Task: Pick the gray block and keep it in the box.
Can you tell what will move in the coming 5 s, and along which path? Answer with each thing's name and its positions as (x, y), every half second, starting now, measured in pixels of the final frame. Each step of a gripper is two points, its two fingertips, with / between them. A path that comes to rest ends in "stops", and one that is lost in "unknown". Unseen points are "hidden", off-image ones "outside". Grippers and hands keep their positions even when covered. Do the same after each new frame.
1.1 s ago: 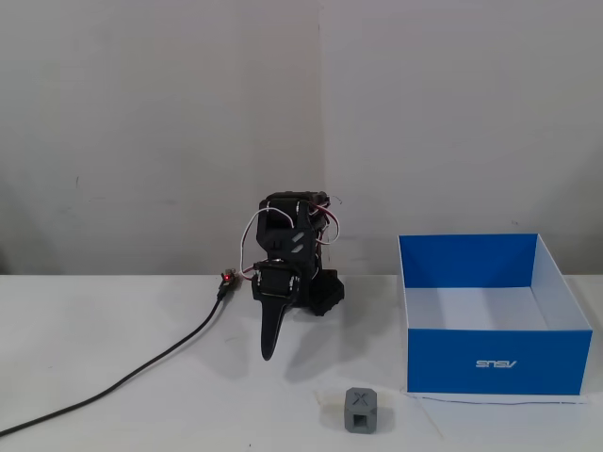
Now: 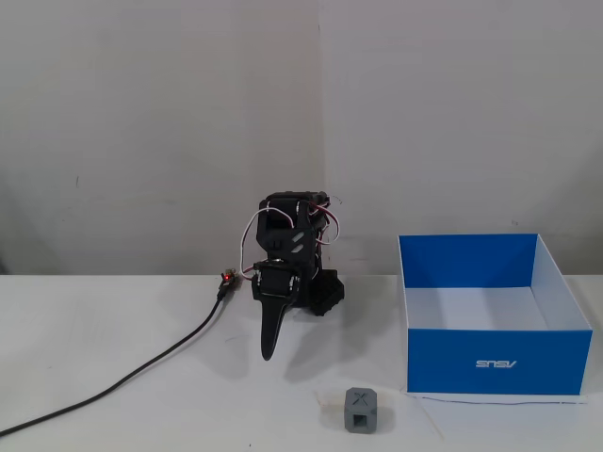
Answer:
gray block: (361, 411) (361, 411) (361, 411) (361, 411) (361, 411) (361, 411) (361, 411) (361, 411) (361, 411) (362, 406) (370, 384)
gripper: (273, 361)/(273, 361) (277, 361)/(277, 361) (280, 361)/(280, 361) (281, 343)/(281, 343) (308, 331)/(308, 331) (339, 337)/(336, 342) (355, 363)/(350, 383) (360, 383)/(355, 409) (363, 394)/(359, 422) (367, 408)/(363, 434) (368, 408)/(365, 424)

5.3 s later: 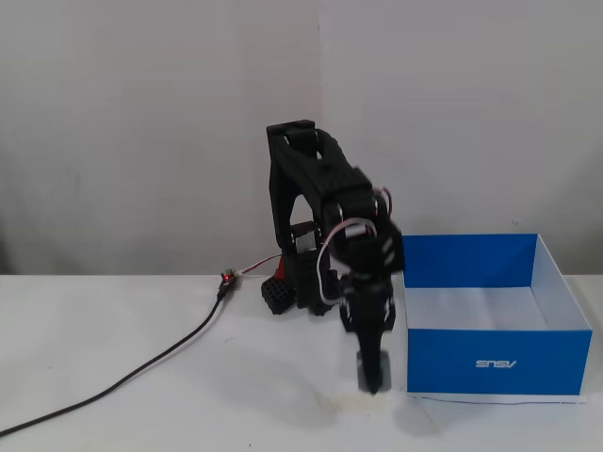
gray block: (374, 371) (424, 285) (461, 252) (492, 270) (532, 329) stops
gripper: (377, 381)/(376, 395) (424, 293)/(436, 299) (452, 266)/(472, 266) (472, 270)/(504, 266) (453, 273)/(460, 272) (340, 304)/(341, 304) (275, 324)/(275, 324) (276, 345)/(276, 345) (281, 361)/(281, 361) stops

